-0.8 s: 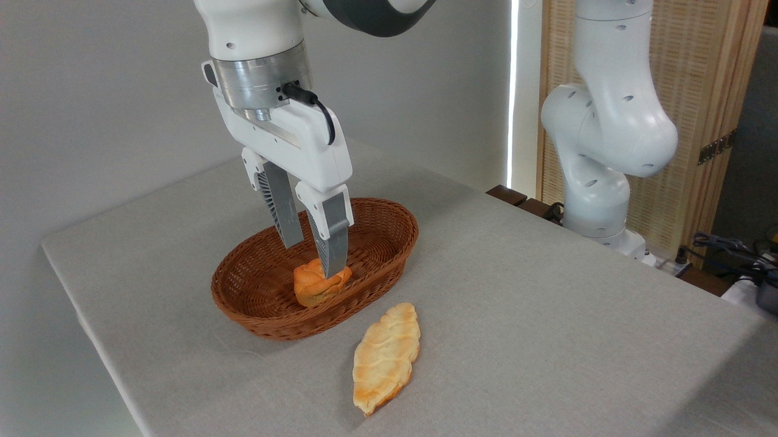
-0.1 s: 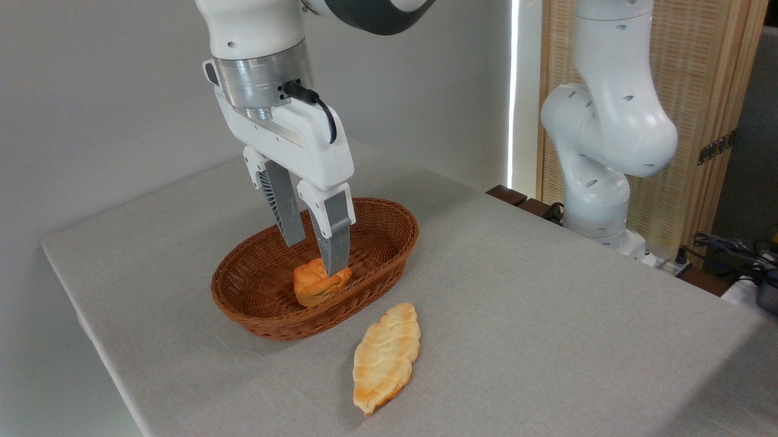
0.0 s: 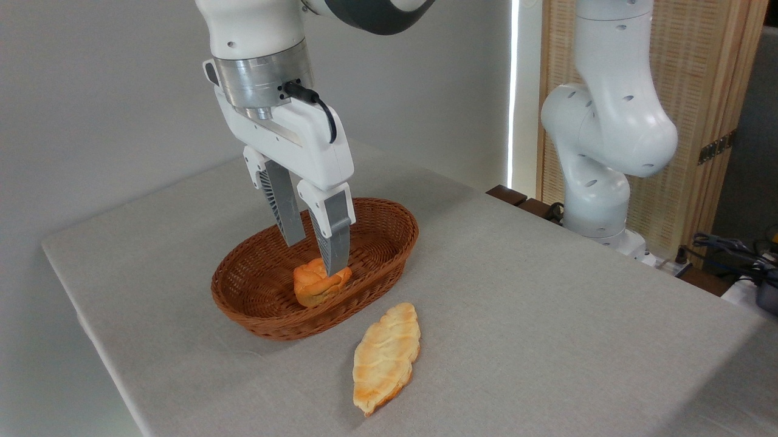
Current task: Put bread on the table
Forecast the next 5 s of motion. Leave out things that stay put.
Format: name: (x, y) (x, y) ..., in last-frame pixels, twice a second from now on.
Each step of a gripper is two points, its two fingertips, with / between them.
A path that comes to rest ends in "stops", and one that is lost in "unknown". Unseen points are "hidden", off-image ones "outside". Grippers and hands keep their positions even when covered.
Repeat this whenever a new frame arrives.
orange bread roll: (321, 283) (321, 283) (321, 283) (321, 283) (320, 282) (315, 275) (310, 268) (339, 258) (395, 267) (433, 294) (436, 299)
robot gripper: (295, 243)/(337, 272) (295, 242)/(336, 271) (298, 245)/(332, 275) (301, 251)/(329, 281) (306, 268)/(327, 296) (302, 263)/(321, 287) (298, 256)/(314, 276) (326, 247)/(345, 266) (379, 256)/(402, 276) (412, 277)/(441, 304) (408, 274)/(445, 311)

